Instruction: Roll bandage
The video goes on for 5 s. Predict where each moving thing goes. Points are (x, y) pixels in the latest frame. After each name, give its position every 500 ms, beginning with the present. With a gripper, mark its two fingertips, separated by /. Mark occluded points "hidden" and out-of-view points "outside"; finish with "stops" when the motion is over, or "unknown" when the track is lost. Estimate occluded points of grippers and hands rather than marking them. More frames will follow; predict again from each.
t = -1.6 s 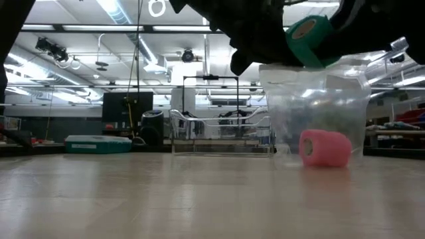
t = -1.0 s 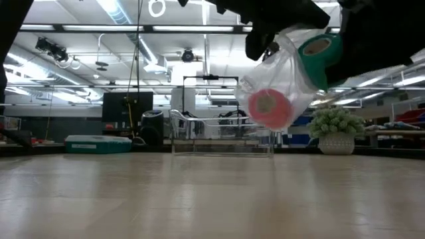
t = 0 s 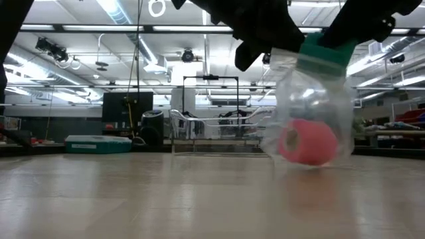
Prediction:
green bandage roll: (325, 54) (339, 35) (353, 16) (354, 26) (335, 80) (326, 98) (352, 135) (365, 144) (372, 145) (379, 145) (378, 142)
pink bandage roll: (307, 142) (319, 129) (330, 116) (340, 118) (349, 142) (307, 147) (290, 147) (289, 147) (288, 147) (288, 147) (309, 138)
clear zip bag: (309, 110) (319, 94) (330, 79) (334, 84) (329, 121) (299, 121) (285, 119) (284, 118) (285, 118) (286, 118) (304, 105)
robot's left gripper: (315, 46)/(315, 45) (319, 36)/(319, 36) (334, 11)/(335, 10) (344, 27)/(345, 26) (310, 87)/(310, 87) (309, 77)/(309, 76) (287, 82)/(287, 82) stops
robot's right gripper: (317, 51)/(318, 57) (310, 55)/(310, 61) (342, 9)/(338, 20) (370, 1)/(364, 14) (324, 72)/(323, 76) (319, 86)/(318, 87) (357, 126)/(353, 124) (408, 103)/(390, 103) (399, 125)/(369, 118) (386, 152)/(371, 146) (366, 108)/(365, 108)

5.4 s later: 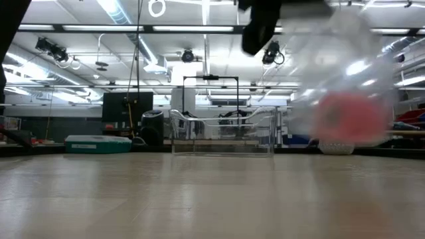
green bandage roll: hidden (366, 11) (348, 26) (341, 42) (321, 48) (330, 51) (325, 30) (332, 23) (347, 44) (342, 69) (341, 85)
pink bandage roll: (349, 118) (314, 126) (337, 144) (317, 134) (321, 125) (305, 80) (301, 70) (309, 74) (329, 98) (328, 114) (328, 132)
clear zip bag: (340, 80) (324, 91) (330, 104) (315, 100) (321, 98) (307, 70) (308, 53) (318, 47) (338, 57) (343, 67) (343, 85)
robot's left gripper: (329, 19)/(330, 18) (329, 32)/(330, 31) (332, 42)/(333, 41) (329, 38)/(329, 37) (333, 30)/(334, 29) (330, 27)/(331, 26) (342, 7)/(343, 5) outside outside outside (333, 10)/(333, 9)
robot's right gripper: outside (359, 6)/(359, 6) (333, 33)/(333, 33) (342, 58)/(342, 58) (307, 53)/(307, 53) (321, 48)/(321, 48) (323, 8)/(320, 12) outside outside outside outside/(410, 36)

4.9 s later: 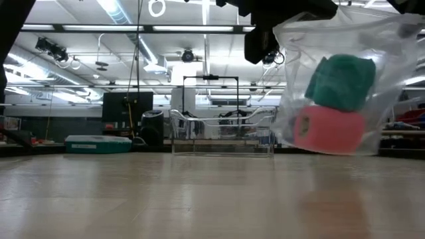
green bandage roll: (342, 83) (335, 95) (403, 83) (317, 78) (296, 70) (289, 69) (328, 80) (348, 90) (334, 88) (323, 87) (314, 86)
pink bandage roll: (329, 129) (324, 143) (408, 140) (321, 125) (300, 115) (290, 114) (354, 118) (387, 124) (370, 124) (352, 124) (336, 124)
clear zip bag: (345, 82) (336, 98) (379, 86) (315, 76) (294, 70) (286, 70) (334, 77) (355, 82) (346, 79) (341, 77) (339, 76)
robot's left gripper: (334, 10)/(335, 8) (322, 27)/(323, 26) (297, 36)/(300, 30) outside outside (317, 3)/outside (313, 8)/(313, 8) (289, 38)/(290, 38) (307, 11)/outside (302, 33)/(308, 28) (303, 34)/(303, 34)
robot's right gripper: outside/(409, 32) (390, 55)/(385, 55) outside (354, 16)/(354, 16) (324, 10)/(324, 10) (318, 7)/(318, 7) (316, 7)/(316, 7) (322, 9)/(322, 9) (320, 7)/(320, 7) outside (332, 5)/(324, 16)

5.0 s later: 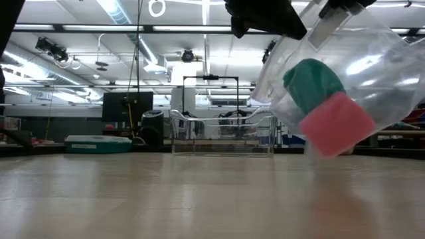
green bandage roll: (314, 86) (320, 88) (326, 89) (329, 87) (325, 90) (321, 101) (318, 112) (319, 115) (320, 115) (322, 132) (342, 140)
pink bandage roll: (336, 124) (346, 127) (358, 127) (368, 122) (366, 123) (362, 131) (359, 139) (363, 142) (362, 138) (353, 143) (368, 145)
clear zip bag: (339, 76) (338, 78) (340, 78) (342, 77) (340, 78) (335, 84) (330, 90) (334, 93) (345, 97) (337, 105) (349, 118)
robot's left gripper: (303, 34)/(303, 34) (309, 26)/(311, 24) (319, 1)/outside (318, 1)/outside (316, 5)/(317, 4) (309, 12)/(310, 11) (291, 34)/(292, 33) (297, 18)/(297, 16) (290, 21)/(294, 16) (278, 31)/(288, 20) (272, 60)/(280, 49)
robot's right gripper: (332, 5)/(324, 16) (326, 23)/(326, 23) (324, 19)/(324, 19) (321, 16)/(321, 16) outside/(320, 5) (309, 11)/(309, 11) outside (336, 8)/(327, 18) (321, 45)/(321, 46) (330, 56)/(330, 56) (376, 83)/(362, 96)

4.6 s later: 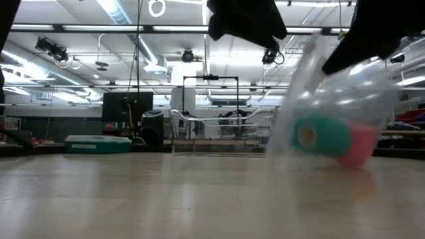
green bandage roll: (322, 136) (347, 141) (373, 146) (393, 150) (393, 150) (394, 151) (386, 140) (363, 110) (339, 80) (322, 69) (308, 71)
pink bandage roll: (351, 145) (372, 145) (392, 146) (408, 146) (408, 146) (409, 147) (401, 141) (378, 124) (355, 108) (338, 100) (325, 97)
clear zip bag: (334, 106) (353, 121) (371, 136) (386, 147) (386, 147) (388, 148) (382, 139) (364, 114) (346, 88) (328, 77) (310, 74)
robot's left gripper: (274, 44)/(284, 34) (272, 57)/(280, 45) (276, 41)/(283, 26) (277, 13)/outside outside outside outside outside (258, 15)/(271, 3) (281, 65)/(291, 57) (270, 76)/(278, 65)
robot's right gripper: (324, 71)/(324, 72) outside/(402, 69) outside (399, 59)/(341, 75) (356, 98)/(299, 103) (362, 118)/(303, 125) (348, 149)/(344, 149) (281, 45)/(281, 45) (308, 30)/(308, 30) (313, 31)/(313, 31) (304, 34)/(304, 34)

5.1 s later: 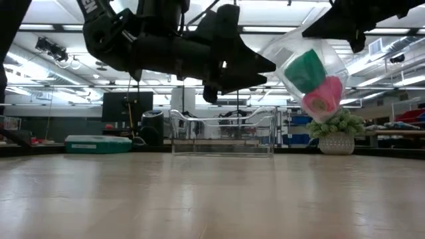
green bandage roll: (305, 71) (298, 76) (279, 85) (260, 93) (263, 91) (265, 90) (262, 86) (260, 84) (262, 91) (265, 101) (266, 99)
pink bandage roll: (323, 97) (313, 104) (287, 116) (257, 127) (256, 126) (255, 124) (250, 120) (246, 117) (240, 119) (232, 116) (234, 112)
clear zip bag: (307, 73) (303, 76) (285, 85) (264, 94) (267, 92) (269, 91) (267, 86) (266, 83) (260, 89) (251, 88) (253, 87)
robot's left gripper: (268, 78)/(276, 66) (269, 66)/(270, 65) (249, 53)/(249, 52) (245, 48)/(245, 47) (243, 48)/(243, 46) (233, 44)/(235, 36) (231, 56)/(234, 45) (237, 48)/(237, 48) (236, 50)/(236, 50) (237, 49)/(237, 49) (240, 43)/(240, 43)
robot's right gripper: (303, 35)/(303, 35) (306, 41)/(306, 42) outside/(306, 1) (264, 13)/(262, 19) (248, 53)/(246, 56) (258, 56)/(258, 57) (259, 44)/(259, 44) (258, 35)/(258, 37) (245, 21)/(244, 27) (238, 26)/(238, 32) (238, 30)/(238, 30)

